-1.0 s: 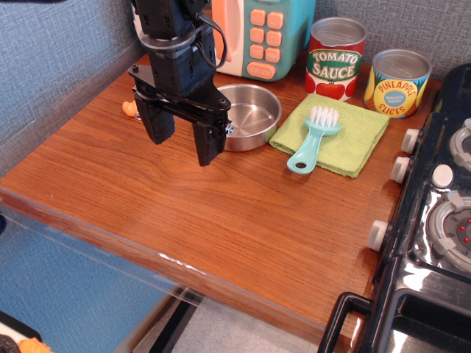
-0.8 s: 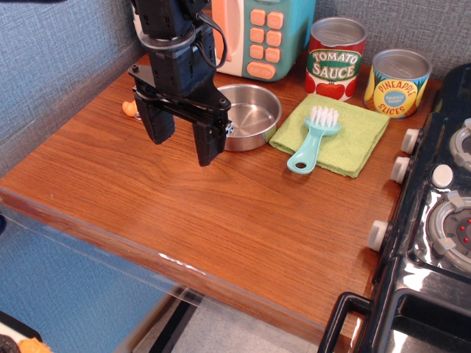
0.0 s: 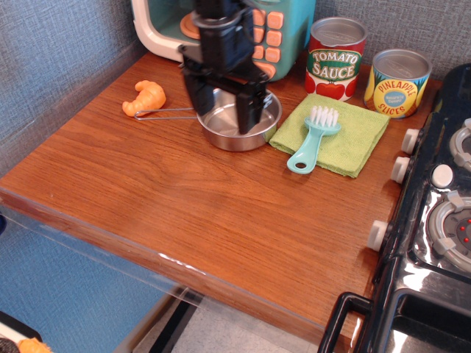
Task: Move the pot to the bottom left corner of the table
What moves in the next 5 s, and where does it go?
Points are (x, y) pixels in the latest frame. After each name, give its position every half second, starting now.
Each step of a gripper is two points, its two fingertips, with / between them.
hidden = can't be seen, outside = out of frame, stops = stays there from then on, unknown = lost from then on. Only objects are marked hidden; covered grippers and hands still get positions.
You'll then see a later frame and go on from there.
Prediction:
steel pot with wire handle: (238, 117) (238, 117) (238, 117) (232, 117) (208, 129) (156, 84) (77, 116) (81, 134) (86, 131) (91, 135) (92, 138)
black robot gripper: (204, 113)/(247, 132) (226, 114)/(264, 136) (227, 136)/(262, 160) (238, 140)/(258, 155) (235, 149)/(245, 157) (195, 97)/(204, 102) (119, 126)/(130, 129) (121, 141)/(132, 143) (124, 137)/(135, 138) (122, 133)/(141, 134) (104, 112)/(155, 111)

